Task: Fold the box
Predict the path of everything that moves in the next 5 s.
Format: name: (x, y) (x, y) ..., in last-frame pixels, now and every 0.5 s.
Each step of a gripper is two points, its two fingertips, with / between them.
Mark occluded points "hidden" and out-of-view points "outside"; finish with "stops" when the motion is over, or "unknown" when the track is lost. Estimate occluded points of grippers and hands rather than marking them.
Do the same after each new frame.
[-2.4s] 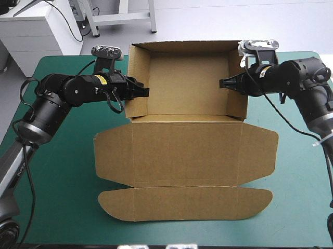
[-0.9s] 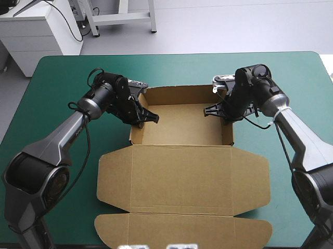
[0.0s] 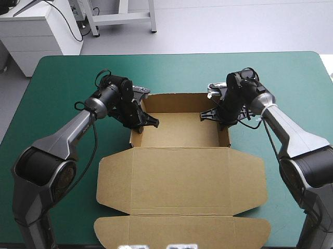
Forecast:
brown cardboard box: (182, 173) (183, 173) (184, 173) (185, 173) (185, 172) (185, 172) (185, 172) (185, 172) (185, 172) (191, 172) (203, 169)
left gripper: (142, 130)/(138, 128) (149, 128)/(137, 124) (156, 127)/(137, 120) (158, 122)/(140, 112) (136, 109)/(133, 95) (106, 133)/(98, 111) (88, 184)/(80, 157) (85, 210)/(76, 184) (82, 213)/(73, 188) stops
right gripper: (221, 128)/(225, 126) (216, 127)/(228, 124) (211, 126)/(231, 121) (210, 123)/(232, 117) (217, 114)/(224, 106) (219, 113)/(219, 101) (217, 114)/(226, 105) (216, 118)/(236, 113) (219, 124)/(231, 121) (221, 119)/(229, 117) (223, 114)/(227, 113)

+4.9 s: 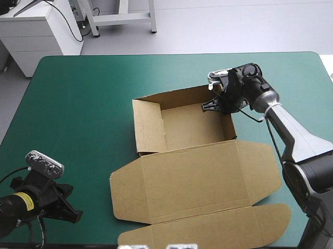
brown cardboard box: (196, 171) (229, 161) (263, 151) (285, 144) (288, 142) stops
left gripper: (81, 214)/(73, 188) (81, 214)/(72, 188) (80, 213)/(71, 187) (80, 213)/(71, 187) (80, 213)/(71, 187) (80, 213)/(71, 187) (82, 210)/(73, 183) (85, 205)/(77, 177) (89, 209)/(82, 183) (95, 218)/(87, 195) (100, 226)/(93, 206)
right gripper: (223, 114)/(227, 113) outside outside outside outside (326, 77)/(332, 75) (295, 72)/(310, 69) (259, 105)/(282, 93) (253, 147)/(275, 128) (258, 185)/(276, 163) (262, 223)/(276, 197)

